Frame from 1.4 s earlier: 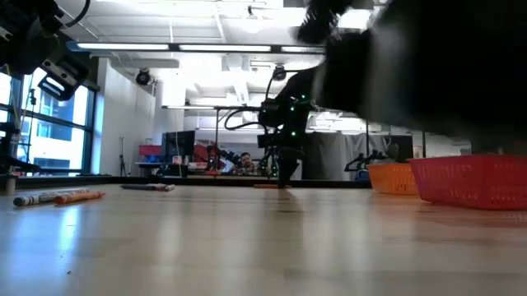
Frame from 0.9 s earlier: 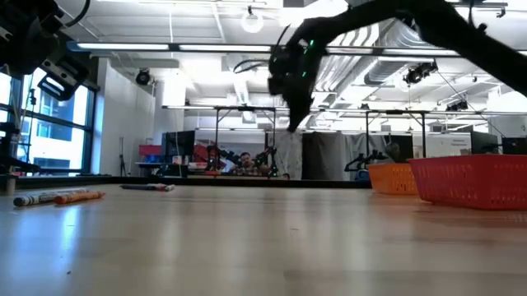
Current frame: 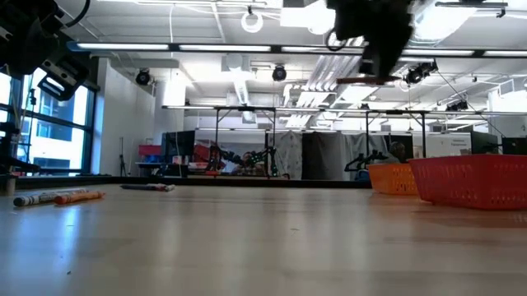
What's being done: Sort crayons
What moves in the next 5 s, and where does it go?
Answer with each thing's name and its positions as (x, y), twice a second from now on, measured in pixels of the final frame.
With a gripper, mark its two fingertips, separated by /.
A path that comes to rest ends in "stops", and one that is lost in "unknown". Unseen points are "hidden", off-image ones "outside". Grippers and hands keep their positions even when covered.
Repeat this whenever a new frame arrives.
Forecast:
robot's left gripper: (24, 17)/outside (24, 17)/outside (24, 17)/outside (24, 17)/outside (24, 17)/outside (24, 17)/outside (24, 17)/outside (27, 18)/outside (100, 7)/outside outside outside
robot's right gripper: (381, 82)/(381, 82) (451, 123)/(451, 123) (486, 174)/(486, 174) (494, 169)/(494, 169) (499, 135)/(494, 140) (385, 20)/(380, 26) (391, 45)/(384, 51) outside/(397, 7) outside outside/(381, 2) (381, 1)/(382, 7)

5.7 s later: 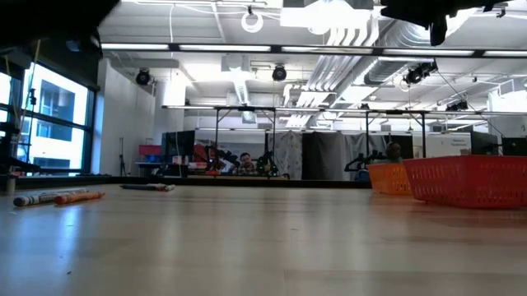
dark crayon: (139, 187) (139, 187) (139, 187) (139, 187) (139, 187) (139, 187) (138, 187) (156, 170) (182, 145) (197, 131) hidden
white crayon: (170, 188) (170, 188) (170, 188) (170, 188) (170, 188) (170, 188) (170, 188) (182, 188) (198, 188) (215, 189) (227, 189)
blue-gray crayon: (157, 186) (157, 186) (157, 186) (157, 186) (157, 186) (157, 186) (157, 186) (163, 186) (172, 186) (179, 187) (183, 187)
robot's left gripper: (121, 1)/outside (151, 80)/(151, 75) (113, 149)/(111, 150) (118, 177)/(118, 179) (146, 166)/(144, 169) (146, 178)/(143, 181) (142, 181)/(139, 182) (129, 195)/(126, 196) (130, 178)/(130, 178) (259, 71)/(259, 71) (433, 1)/(433, 1)
robot's right gripper: (381, 1)/(381, 9) (397, 1)/(396, 9) (406, 22)/(405, 30) (407, 28)/(406, 35) (410, 31)/(408, 38) (412, 34)/(410, 41) (413, 35)/(410, 42) (413, 35)/(410, 42) (418, 22)/(414, 30) (424, 50)/(423, 56) (427, 56)/(426, 62)

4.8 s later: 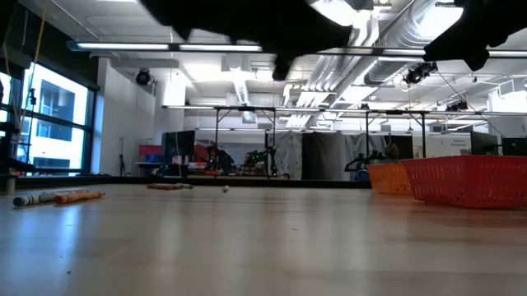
robot's left gripper: (355, 37)/(355, 37) outside outside outside outside outside outside outside outside outside outside
robot's right gripper: (424, 53)/(423, 59) (433, 64)/(431, 69) (438, 62)/(435, 68) (443, 62)/(439, 68) (447, 64)/(443, 70) (450, 66)/(446, 72) (456, 65)/(450, 72) stops

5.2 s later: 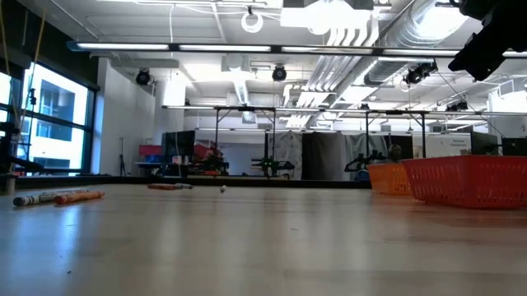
robot's left gripper: outside outside outside (140, 134)/(140, 134) (429, 27)/(429, 27) outside outside outside outside (228, 105)/(239, 104) (100, 87)/(110, 87)

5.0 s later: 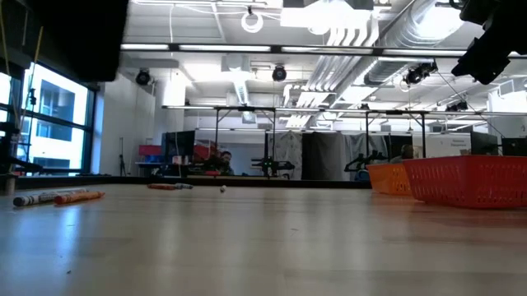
robot's left gripper: (100, 87)/(110, 87) (154, 93)/(167, 94) (84, 120)/(97, 122) outside outside outside outside outside outside outside outside

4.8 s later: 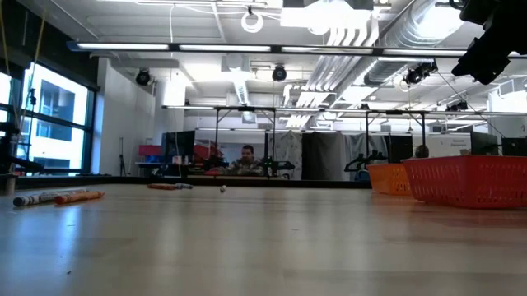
robot's left gripper: outside outside outside (54, 109)/(54, 109) (435, 25)/(435, 25) outside outside outside outside (171, 93)/(193, 91) outside

